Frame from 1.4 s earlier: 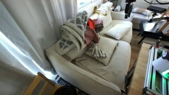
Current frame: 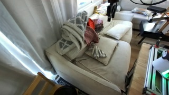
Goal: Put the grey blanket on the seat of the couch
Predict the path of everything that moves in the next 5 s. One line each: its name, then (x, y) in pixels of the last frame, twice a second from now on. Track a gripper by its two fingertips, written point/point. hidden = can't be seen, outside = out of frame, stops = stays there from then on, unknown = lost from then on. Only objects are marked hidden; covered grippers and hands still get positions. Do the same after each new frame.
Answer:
grey patterned blanket: (73, 34) (73, 34) (73, 34) (73, 34) (73, 34) (73, 34) (73, 34) (73, 34) (74, 31) (75, 29) (76, 27)
gripper: (113, 18)/(110, 21) (97, 17)/(91, 21) (95, 18)/(88, 22) (88, 23)/(81, 27) (84, 25)/(77, 30) (82, 26)/(75, 31) (81, 24)/(78, 28) (81, 20)/(80, 21) (84, 5)/(84, 6) outside outside

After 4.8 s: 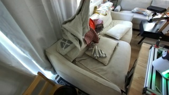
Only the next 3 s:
grey patterned blanket: (76, 28) (77, 26) (78, 26) (80, 26) (84, 29) (86, 34) (86, 39)

